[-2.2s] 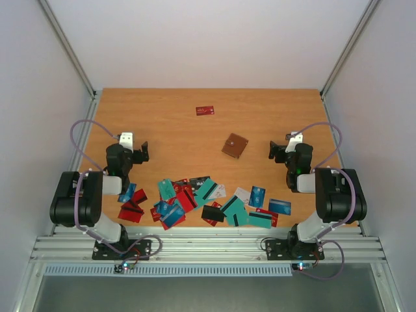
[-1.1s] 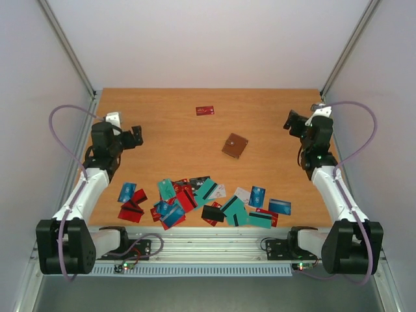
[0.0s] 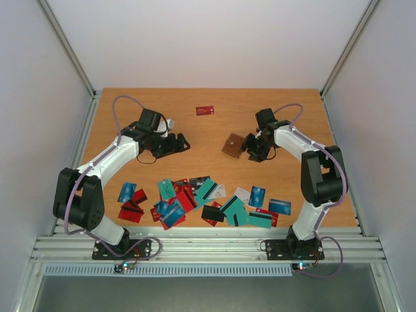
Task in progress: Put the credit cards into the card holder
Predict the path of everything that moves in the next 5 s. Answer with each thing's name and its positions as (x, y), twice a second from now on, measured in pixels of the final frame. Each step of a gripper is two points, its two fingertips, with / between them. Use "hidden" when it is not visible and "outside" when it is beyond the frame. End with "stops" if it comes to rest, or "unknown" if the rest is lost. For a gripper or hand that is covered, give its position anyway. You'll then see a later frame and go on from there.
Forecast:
brown leather card holder: (235, 146) (235, 146) (233, 145) (231, 145) (226, 147) (222, 156) (220, 160) (220, 160) (221, 160) (224, 153) (228, 142)
robot's left gripper: (173, 152)/(190, 148) (176, 153)/(192, 148) (177, 151)/(193, 147) (179, 152)/(195, 148) (190, 153)/(202, 147) (195, 150)/(205, 143) (201, 155)/(212, 151) (205, 157)/(213, 155) (213, 158)/(216, 157) (216, 155)/(217, 155) (219, 138)/(219, 138)
robot's right gripper: (239, 154)/(249, 156) (237, 156)/(242, 157) (236, 155)/(240, 156) (235, 155)/(236, 155) (232, 154)/(233, 154) (229, 153)/(229, 153) (228, 159)/(236, 159) (227, 164)/(234, 164) (226, 165)/(231, 165) (226, 164)/(231, 165) (234, 143)/(242, 146)

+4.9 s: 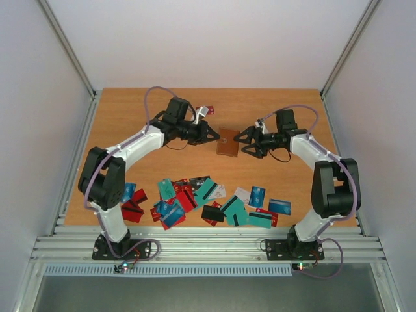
brown leather card holder: (228, 142) (231, 139) (231, 136) (232, 134) (229, 142) (228, 150) (227, 149) (227, 151) (226, 148) (224, 143) (222, 139)
robot's left gripper: (219, 138)/(219, 138) (220, 134)/(220, 134) (221, 131)/(221, 131) (221, 130)/(221, 129) (207, 131)/(217, 128) (216, 145)/(224, 148) (219, 149)/(225, 152) (216, 149)/(216, 149) (185, 145)/(204, 150) (198, 141)/(215, 142) (200, 140)/(209, 140)
robot's right gripper: (234, 143)/(242, 147) (235, 131)/(235, 133) (234, 126)/(233, 128) (235, 132)/(235, 133) (231, 140)/(232, 140) (230, 149)/(230, 149) (229, 148)/(230, 148) (230, 149)/(231, 149) (228, 149)/(229, 150) (226, 141)/(227, 141) (225, 138)/(225, 138)

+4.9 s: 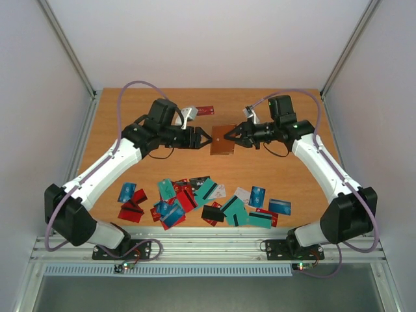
brown leather card holder: (223, 140) (221, 135) (220, 131) (221, 128) (219, 130) (216, 136) (214, 141) (216, 143) (218, 142) stops
robot's left gripper: (200, 140)/(211, 140) (199, 138)/(209, 138) (207, 138)/(213, 136) (214, 131)/(215, 130) (211, 130)/(211, 130) (203, 141)/(203, 141) (203, 143)/(203, 143) (207, 142)/(207, 142) (209, 140)/(209, 140) (210, 140)/(210, 140) (212, 136)/(212, 136)
robot's right gripper: (225, 139)/(226, 139) (224, 136)/(224, 136) (223, 131)/(223, 131) (223, 127)/(223, 127) (223, 133)/(227, 134) (223, 142)/(233, 142) (214, 150)/(225, 146) (214, 152)/(226, 148) (226, 145)/(231, 146) (229, 143)/(232, 144) (229, 146)/(231, 147)

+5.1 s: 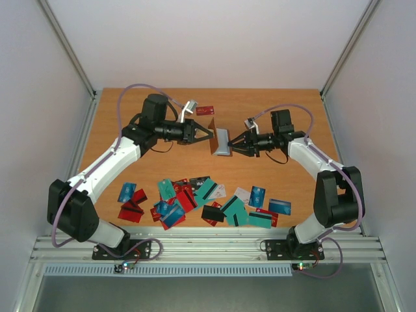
brown leather card holder: (220, 139) (219, 135) (217, 133) (223, 142) (220, 149) (215, 155) (209, 158) (205, 156) (214, 151) (210, 151) (207, 153)
robot's left gripper: (212, 135)/(212, 135) (214, 133)/(214, 133) (216, 131)/(216, 131) (214, 138)/(214, 138) (208, 158)/(208, 158) (210, 152)/(210, 152) (204, 156)/(204, 156) (202, 153)/(202, 153) (210, 144)/(210, 144) (212, 148)/(212, 148) (192, 147)/(193, 147)
robot's right gripper: (229, 146)/(230, 147) (228, 143)/(228, 144) (227, 138)/(227, 138) (231, 140)/(231, 140) (234, 161)/(234, 161) (234, 163)/(241, 165) (223, 157)/(227, 158) (214, 154)/(217, 156) (214, 152)/(217, 153) (215, 158)/(218, 159) (216, 159)/(219, 160)

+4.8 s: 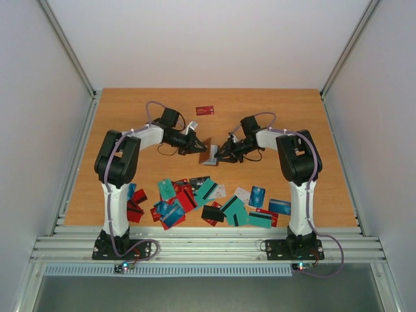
brown leather card holder: (209, 153) (205, 153) (209, 155) (209, 156) (208, 154) (206, 151) (207, 153) (212, 155) (217, 157) stops
robot's left gripper: (206, 149)/(206, 149) (174, 148)/(181, 146) (212, 146)/(220, 146) (214, 155)/(221, 157) (201, 150)/(209, 153) (192, 145)/(201, 149) (190, 152)/(198, 155) (193, 157)/(201, 159) (200, 165)/(207, 166) stops
robot's right gripper: (216, 158)/(218, 160) (216, 159)/(219, 160) (217, 159)/(219, 160) (217, 160)/(220, 161) (217, 161)/(220, 162) (218, 162)/(220, 163) (219, 162)/(222, 164) (221, 162)/(226, 163) (222, 156)/(229, 156) (225, 162)/(234, 161) (224, 159)/(230, 158)

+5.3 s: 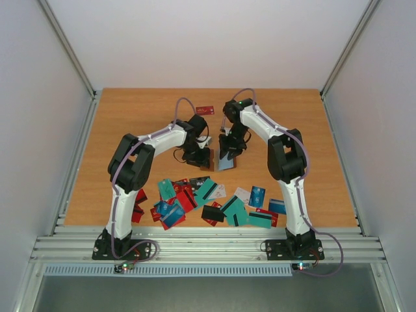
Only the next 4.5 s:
robot's left gripper: (202, 167)/(210, 168) (203, 169)/(210, 170) (198, 162)/(206, 163) (207, 164)/(214, 164) (207, 165)/(213, 165) (208, 161)/(215, 162) (212, 160)/(218, 160) (213, 159)/(220, 159) (200, 161)/(208, 161) (160, 177)/(181, 176)
robot's right gripper: (221, 160)/(227, 159) (211, 159)/(216, 159) (208, 161)/(213, 161) (207, 160)/(212, 161) (211, 159)/(217, 160) (217, 151)/(224, 153) (218, 153)/(225, 154) stops

